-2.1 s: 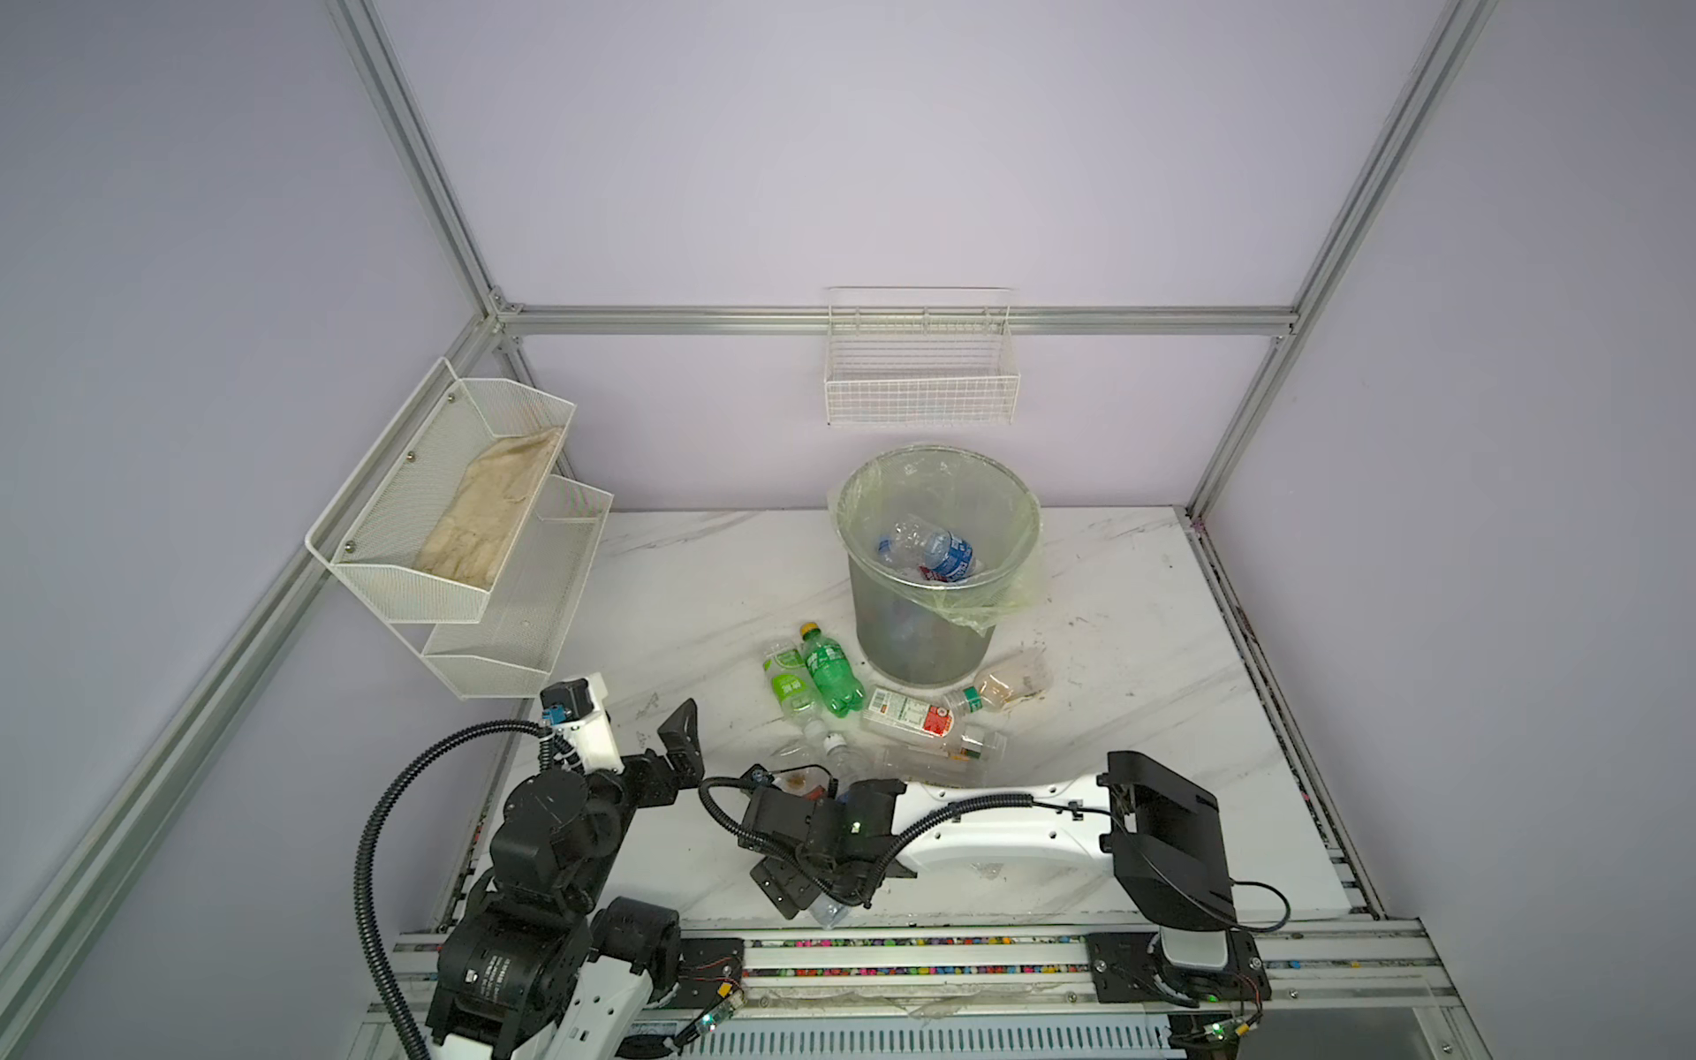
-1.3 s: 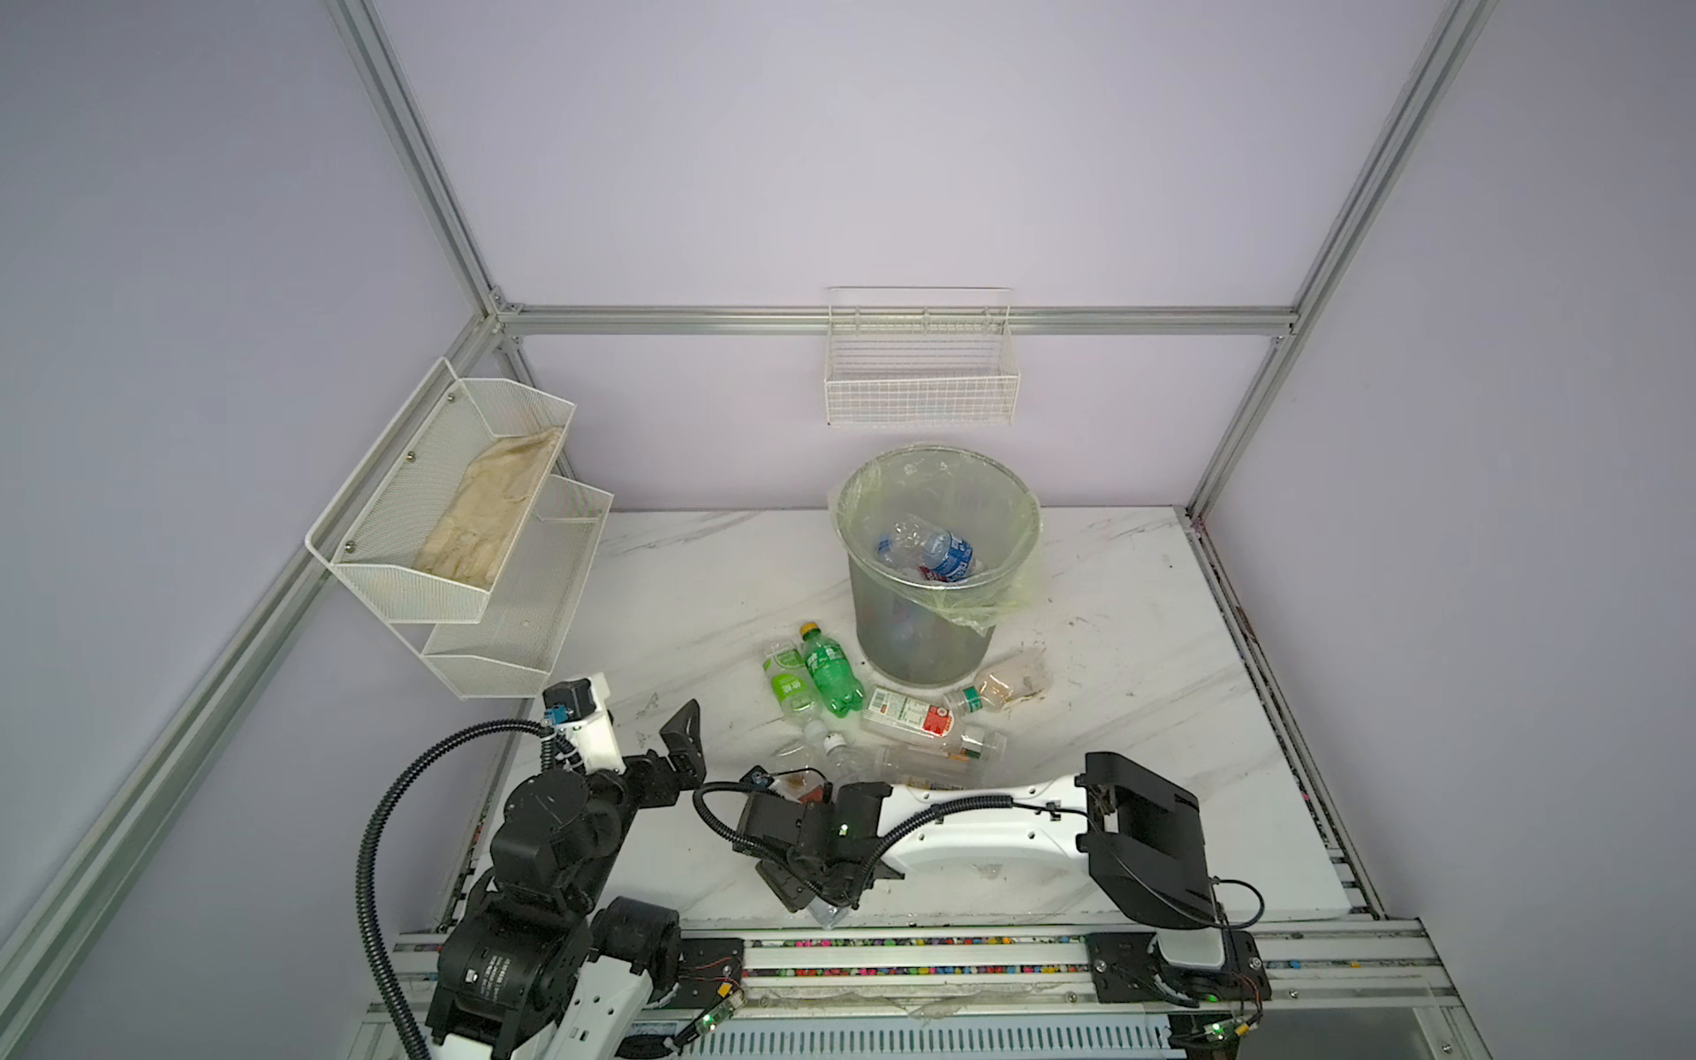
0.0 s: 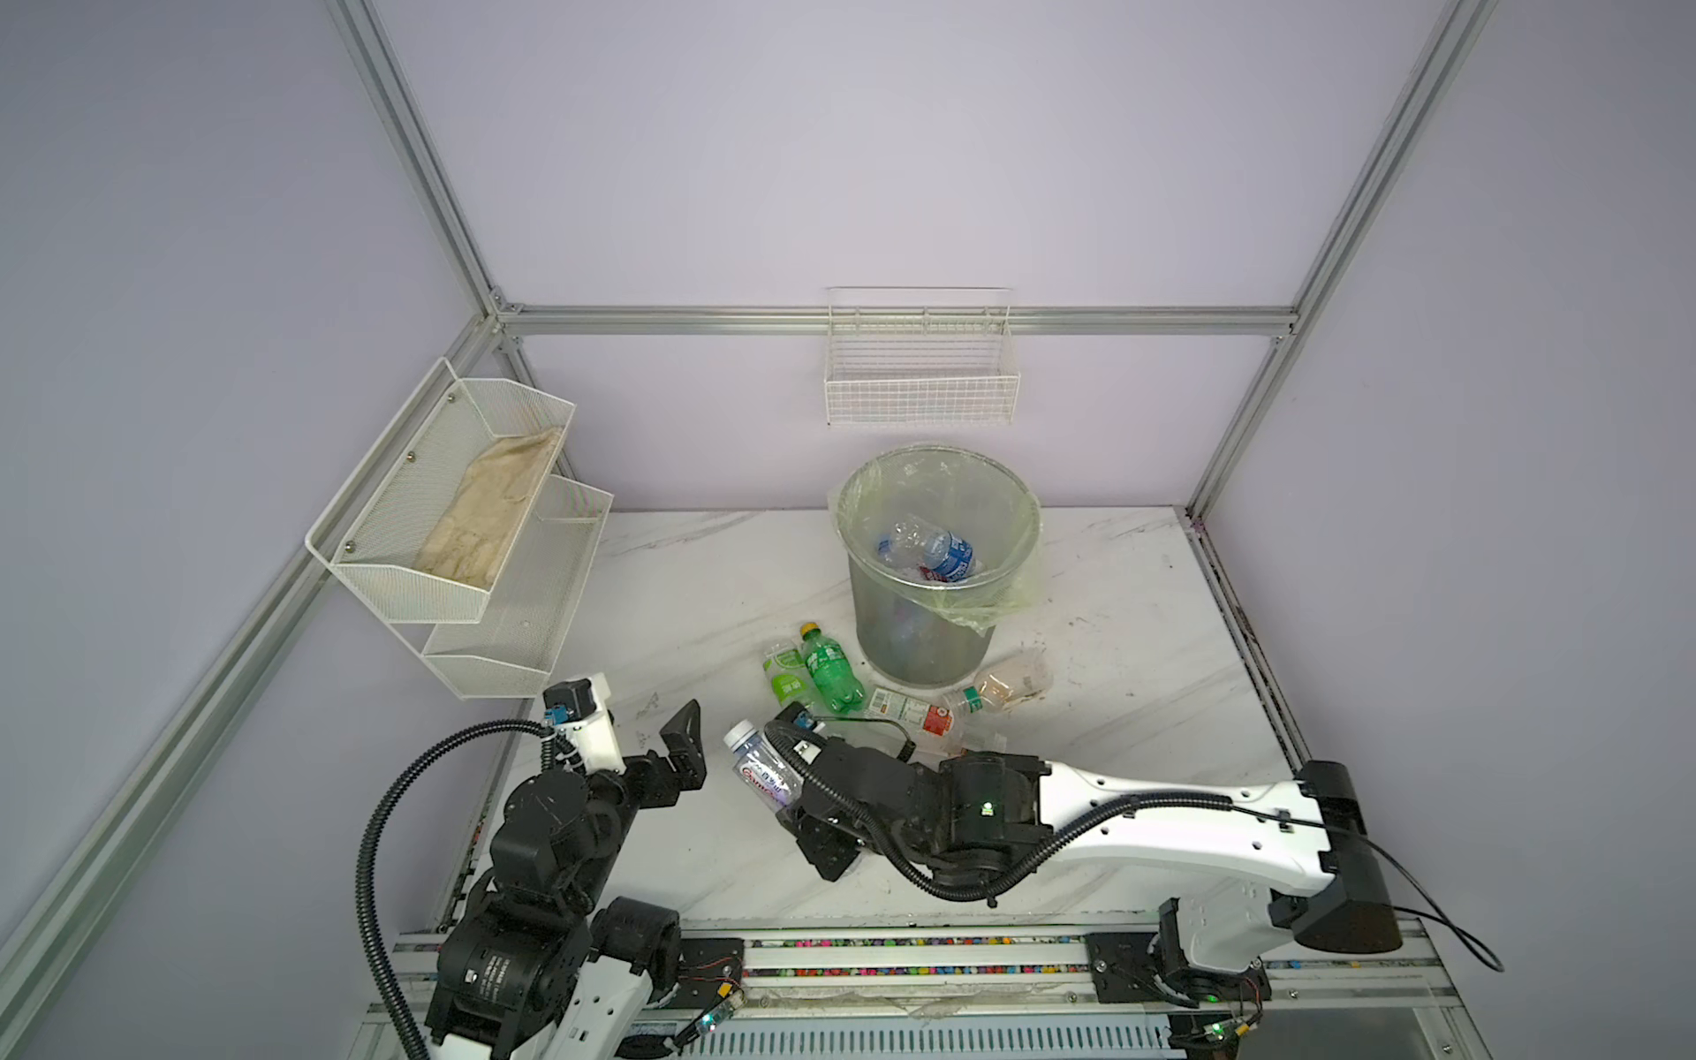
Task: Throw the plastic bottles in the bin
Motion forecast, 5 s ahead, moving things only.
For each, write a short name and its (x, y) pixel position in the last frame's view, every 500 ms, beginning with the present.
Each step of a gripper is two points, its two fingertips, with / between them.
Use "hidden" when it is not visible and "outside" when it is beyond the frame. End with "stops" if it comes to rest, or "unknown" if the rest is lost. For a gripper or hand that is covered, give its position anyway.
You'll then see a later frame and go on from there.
clear bottle with purple label: (776, 782) (872, 681) (969, 624) (980, 568) (965, 511) (938, 479) (951, 556) stops
robot's left gripper: (616, 712)/(697, 704) (616, 712)/(697, 704) (619, 712)/(700, 703) (623, 711)/(704, 704) (625, 710)/(706, 704) (628, 710)/(709, 705) (630, 710)/(710, 706) (635, 710)/(715, 705) (678, 713)/(752, 708) (738, 761)/(802, 746) (759, 779)/(818, 758)
robot's right gripper: (780, 819)/(802, 795) (864, 727)/(890, 707) (955, 663)/(985, 650) (986, 599)/(1018, 592) (943, 541)/(971, 535) (920, 479)/(947, 474) (908, 493)/(977, 486) (934, 496)/(1004, 489) (952, 523)/(1021, 513) (957, 557)/(1024, 546) (958, 586)/(1023, 577)

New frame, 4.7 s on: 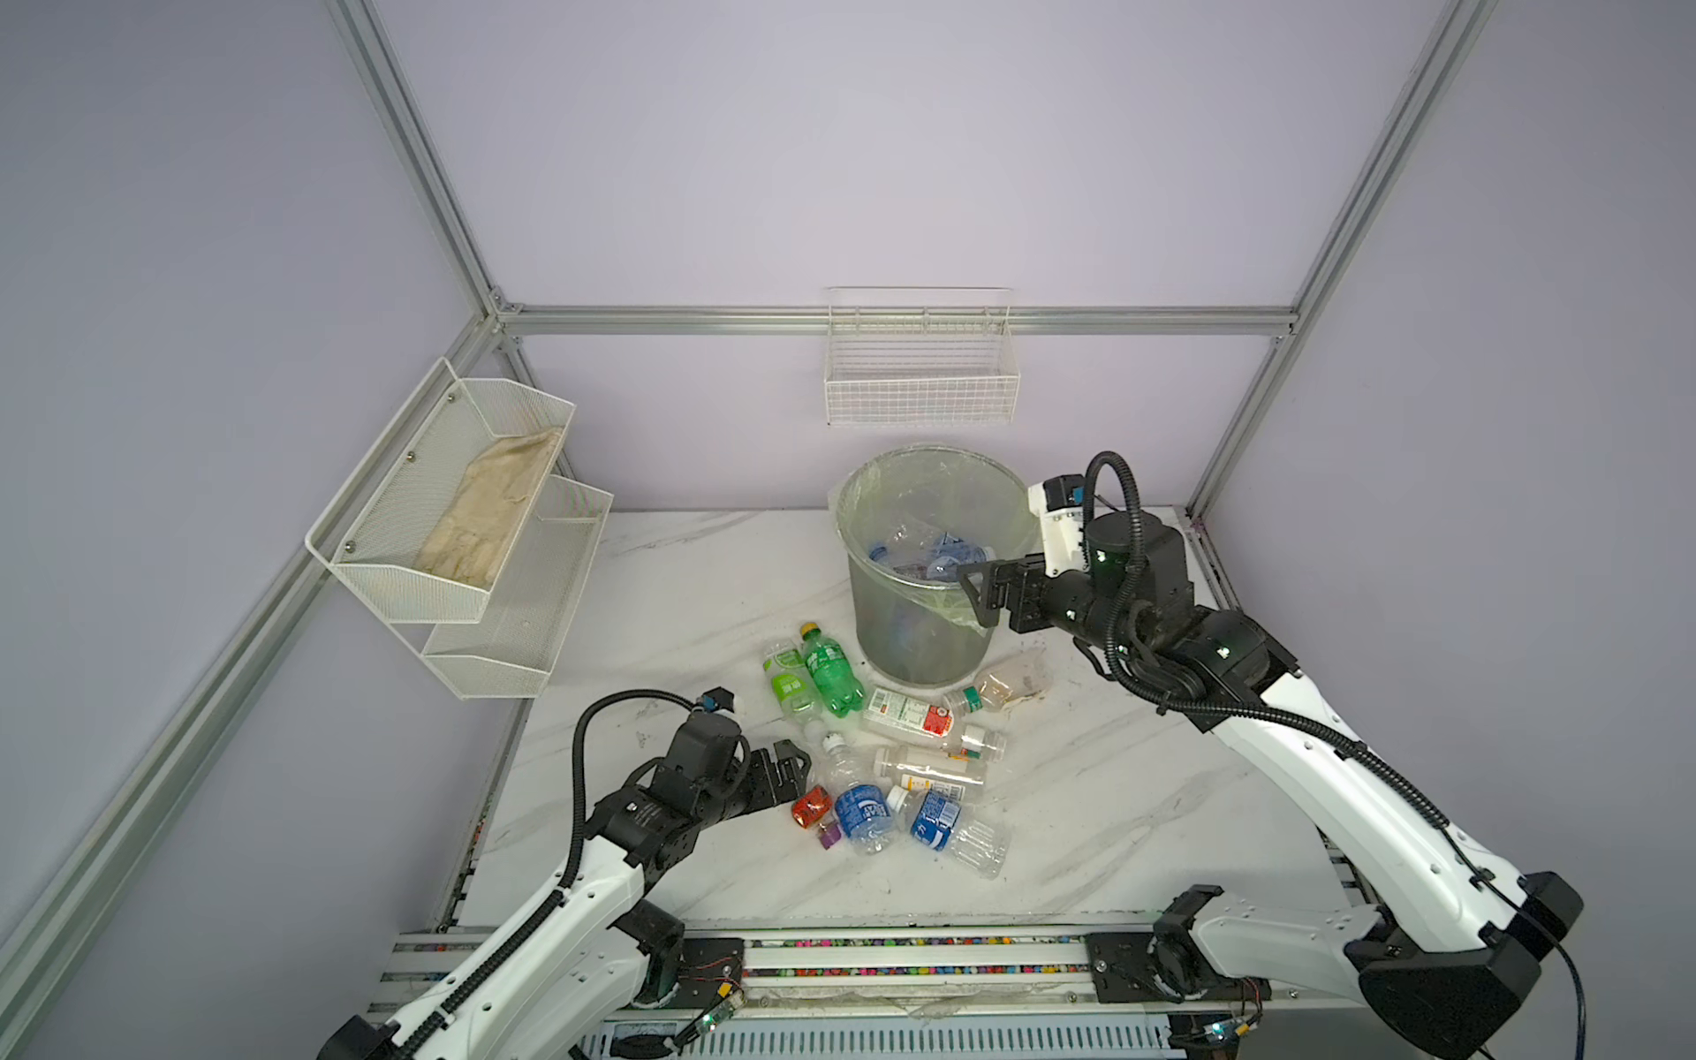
red-label bottle with purple cap: (803, 792) (803, 792) (799, 791) (788, 793) (782, 785) (780, 748) (783, 678) (799, 614) (821, 543) (853, 478) (927, 478)
robot's left gripper: (748, 778)/(807, 760) (768, 781)/(826, 761) (772, 776)/(812, 759) (753, 781)/(794, 764) (742, 784)/(783, 769) (745, 736)/(786, 725) (742, 657)/(785, 653) (756, 585)/(801, 586) (777, 509)/(826, 513) (802, 435)/(853, 441) (883, 420)/(937, 428)
robot's right gripper: (958, 571)/(1024, 561) (961, 584)/(1025, 575) (964, 585)/(1027, 575) (965, 585)/(1028, 575) (964, 584)/(1027, 574) (970, 585)/(1033, 574) (980, 597)/(1041, 588) (991, 643)/(1051, 637) (988, 691)/(1043, 691) stops

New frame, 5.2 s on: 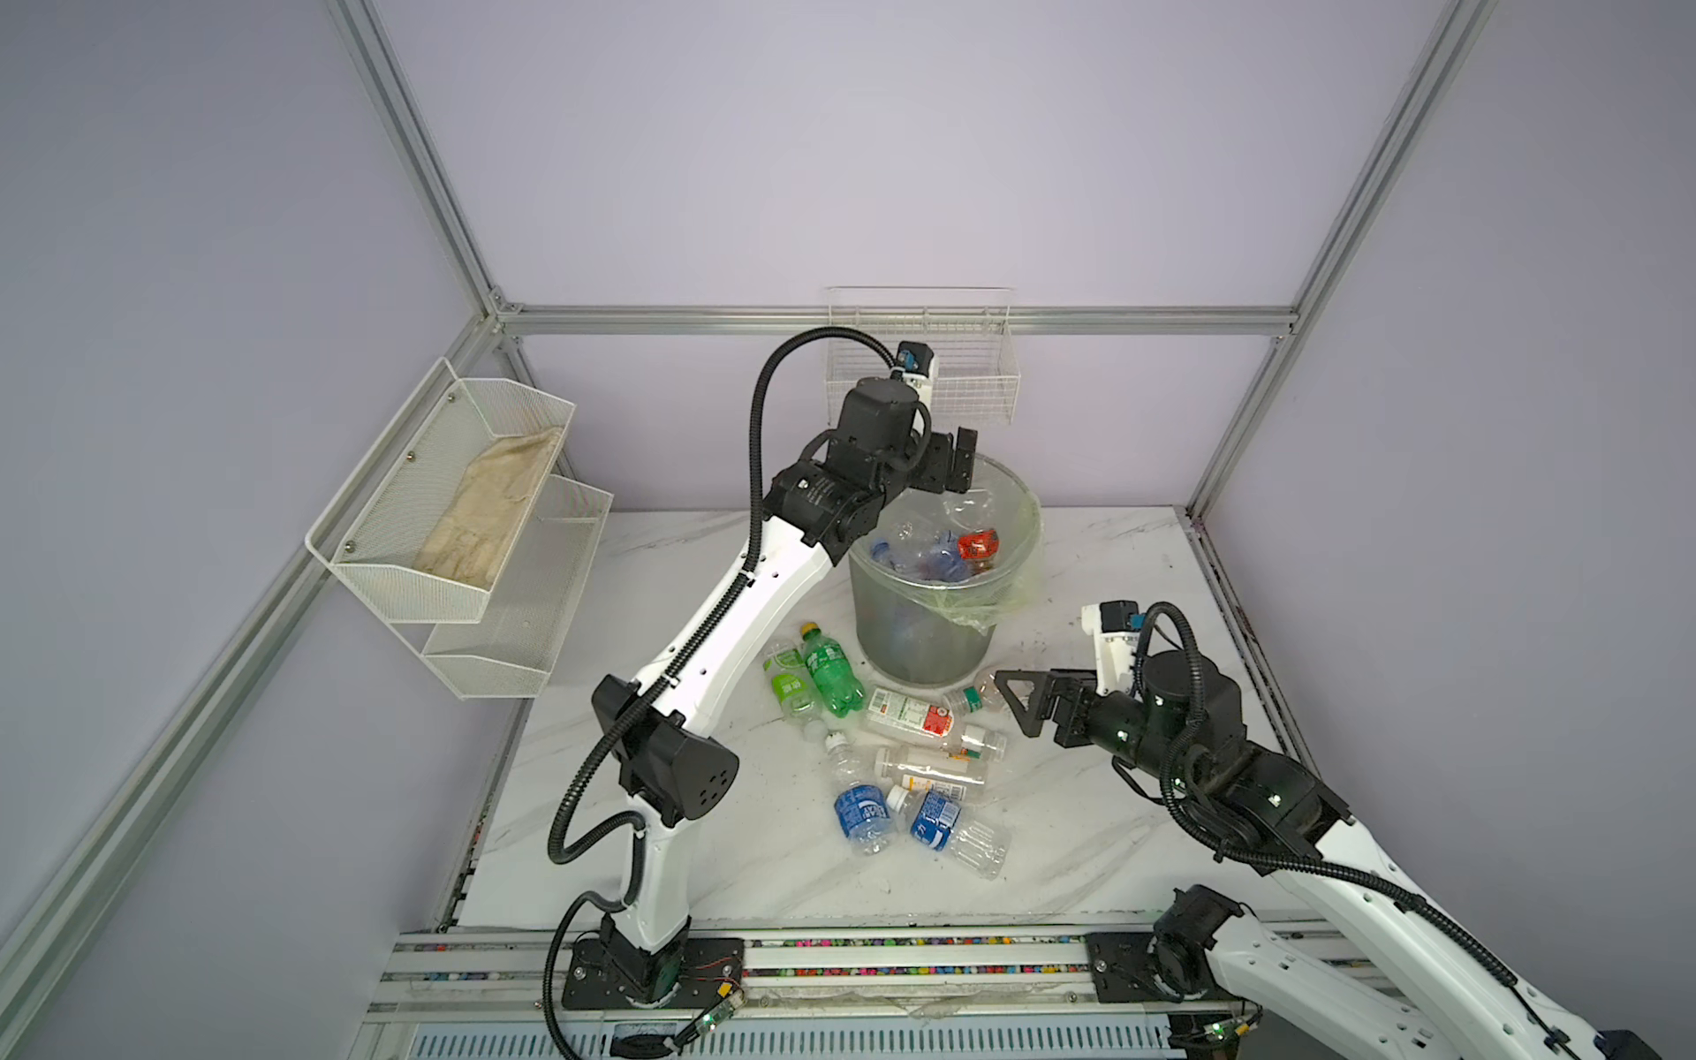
blue-label Pocari bottle: (951, 829) (951, 829) (951, 829) (951, 829) (951, 830) (949, 834) (945, 838) (941, 840) (937, 839) (935, 798) (960, 695)
robot's left gripper: (900, 422)/(976, 437) (855, 381)/(949, 407) (809, 489)/(896, 514) (756, 607)/(837, 621) (733, 668)/(809, 673) (730, 688)/(804, 690) (729, 703)/(802, 704) (726, 712)/(798, 711) stops
robot's right gripper: (996, 677)/(1048, 677) (997, 680)/(1049, 679) (986, 689)/(1038, 687) (922, 769)/(973, 749) (923, 830)/(969, 803) (925, 841)/(972, 813) (925, 845)/(968, 818) (919, 844)/(963, 817) (924, 850)/(961, 826) (907, 814)/(941, 792) (927, 720)/(963, 700)

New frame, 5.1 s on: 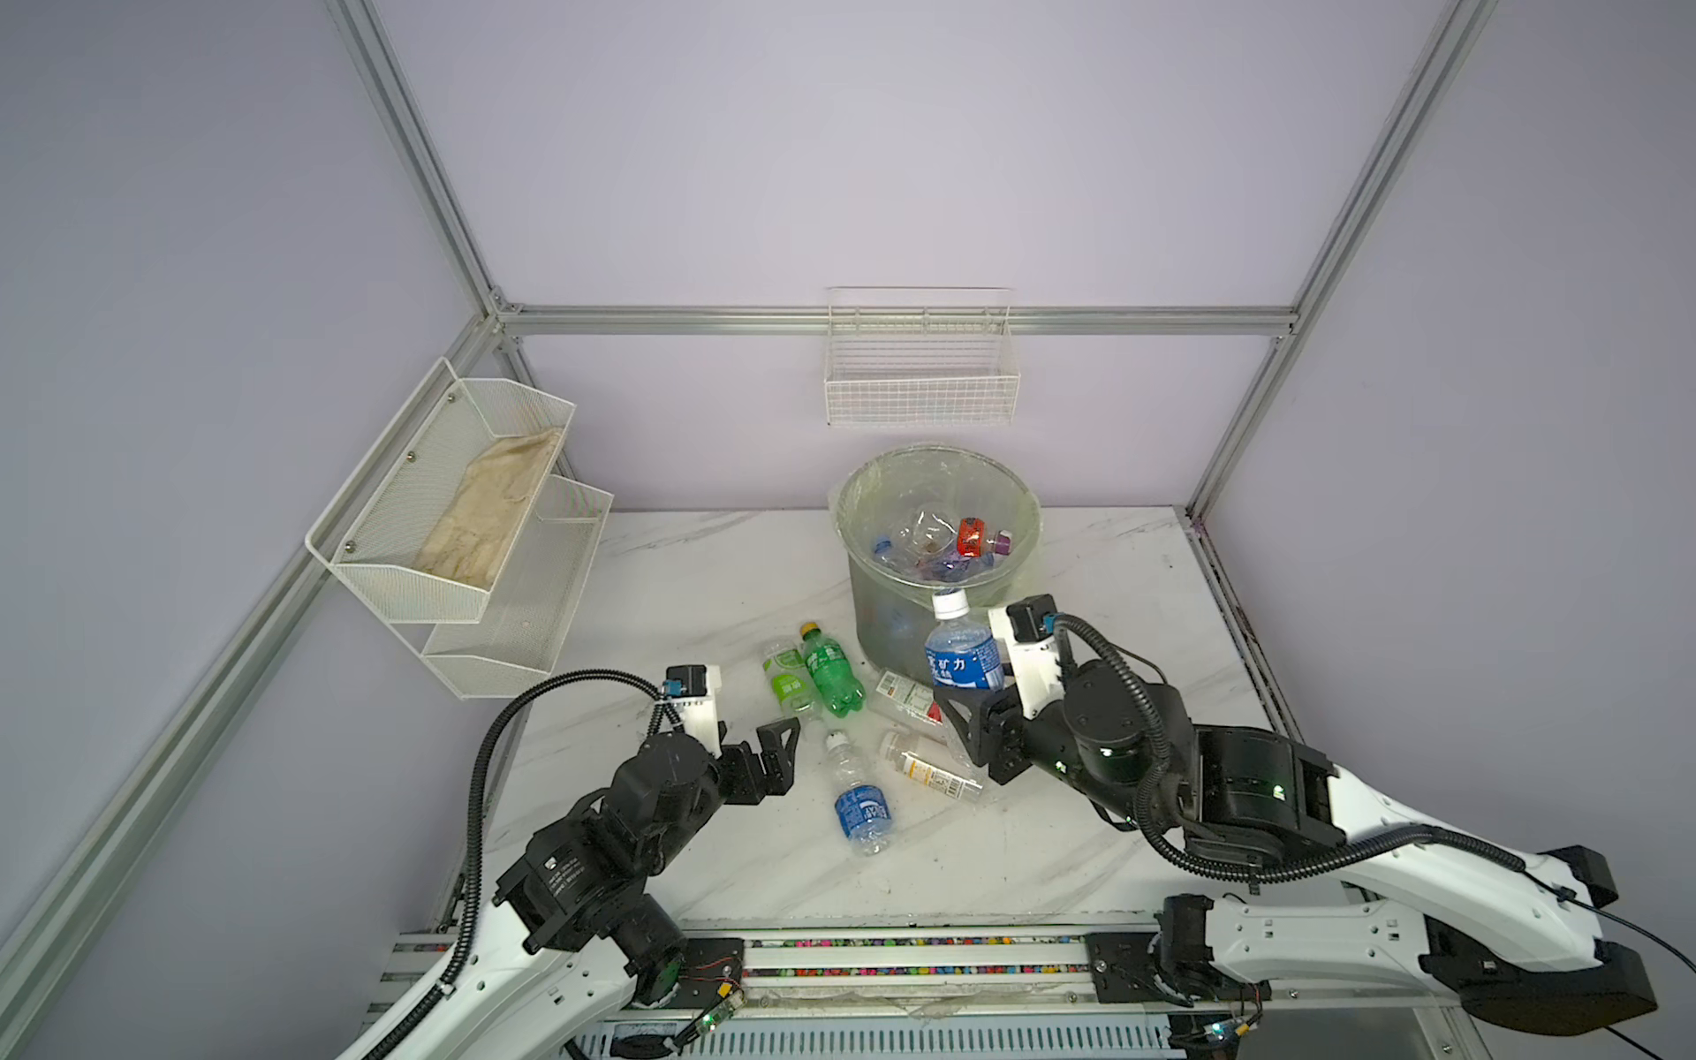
blue-label Pocari bottle: (967, 668) (992, 577) (968, 508) (937, 485) (919, 549) stops
robot's left gripper: (728, 725)/(798, 724) (738, 742)/(806, 738) (744, 758)/(809, 753) (745, 770)/(808, 764) (746, 771)/(809, 765) (752, 778)/(816, 773) (777, 793)/(843, 794) (801, 802)/(868, 804) (824, 790)/(887, 788) (829, 793)/(886, 791) (841, 792)/(889, 790)
robot's right gripper: (935, 692)/(972, 673) (956, 592)/(1000, 577) (941, 519)/(983, 508) (907, 475)/(948, 465) (870, 494)/(935, 482) (912, 467)/(983, 455) (937, 520)/(1007, 509) (964, 543)/(1035, 539) (974, 545)/(1044, 541) stops

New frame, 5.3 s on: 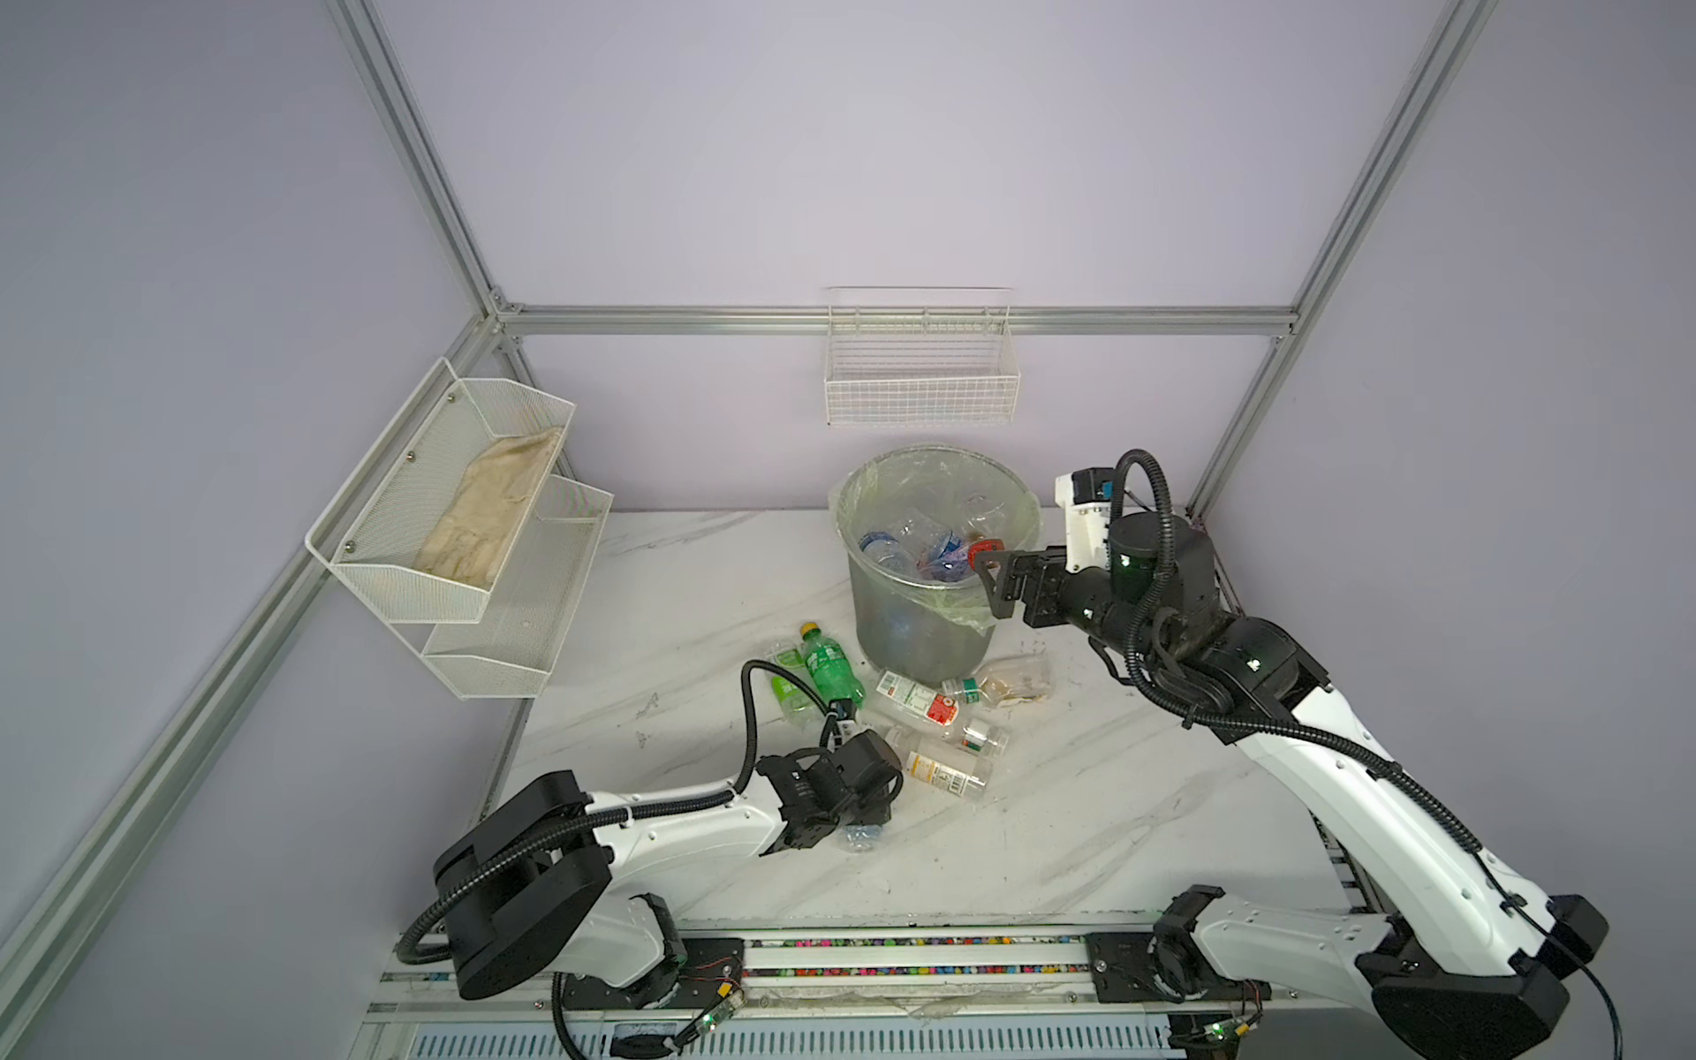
blue-label water bottle: (856, 790) (848, 750) (830, 725) (823, 694) (840, 655) (868, 599) (901, 533) (925, 458) (936, 435) (913, 505) (928, 509)
robot's left gripper: (846, 787)/(884, 786) (841, 750)/(876, 747) (811, 727)/(846, 728) (810, 693)/(846, 698) (823, 651)/(860, 662) (852, 595)/(890, 610) (881, 529)/(922, 547) (906, 454)/(949, 473) (917, 428)/(955, 443) (892, 442)/(966, 464) (832, 425)/(920, 452)
robot's right gripper: (977, 558)/(1046, 553) (977, 573)/(1045, 568) (978, 604)/(1044, 599) (985, 629)/(1049, 626) (988, 654)/(1049, 653) (989, 669)/(1049, 670) stops

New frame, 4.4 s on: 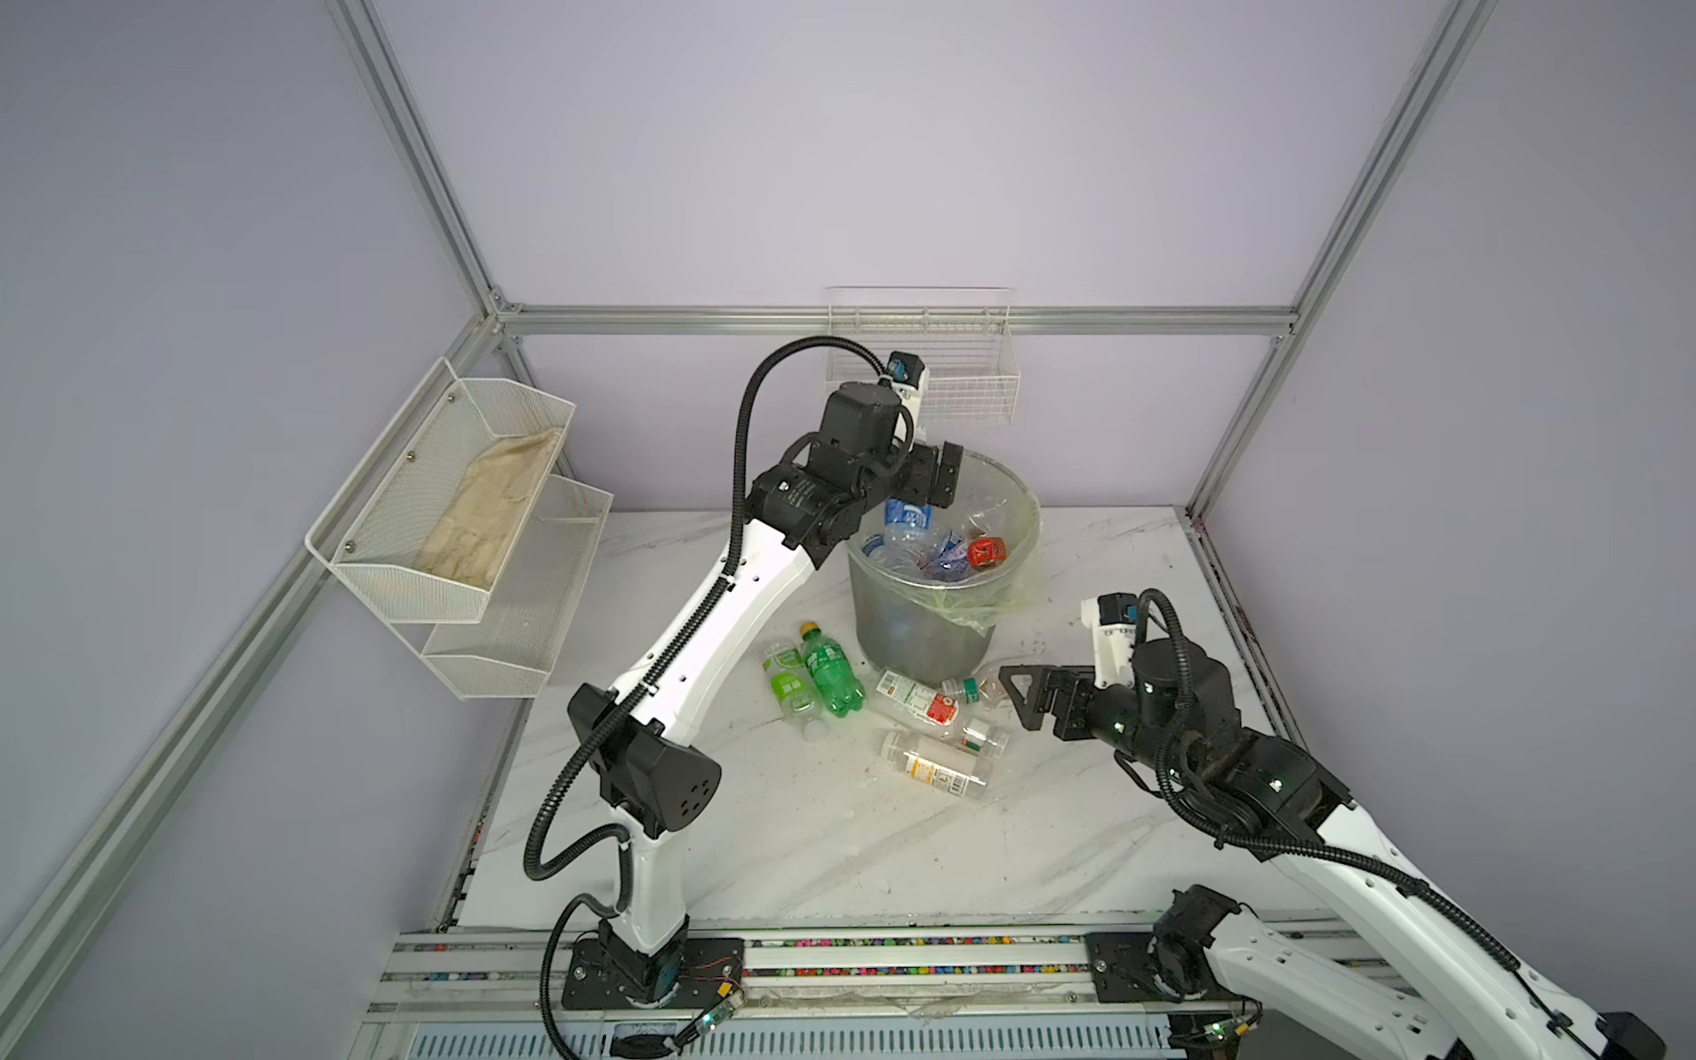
clear bottle with orange-white label: (933, 766) (933, 766) (933, 766) (933, 766) (933, 766) (928, 771) (922, 780) (914, 788) (907, 790) (913, 767) (950, 712)
robot's left gripper: (888, 434)/(962, 454) (841, 405)/(930, 432) (794, 514)/(878, 542) (759, 601)/(838, 622) (728, 654)/(805, 666) (718, 672)/(794, 682) (718, 675)/(794, 684) stops
robot's right gripper: (1002, 671)/(1060, 672) (1000, 674)/(1058, 674) (986, 697)/(1043, 692) (966, 725)/(1017, 717) (925, 774)/(978, 754) (919, 777)/(972, 754) (901, 806)/(950, 778) (884, 808)/(929, 781) (880, 794)/(920, 770) (883, 785)/(916, 766) (903, 720)/(938, 701)

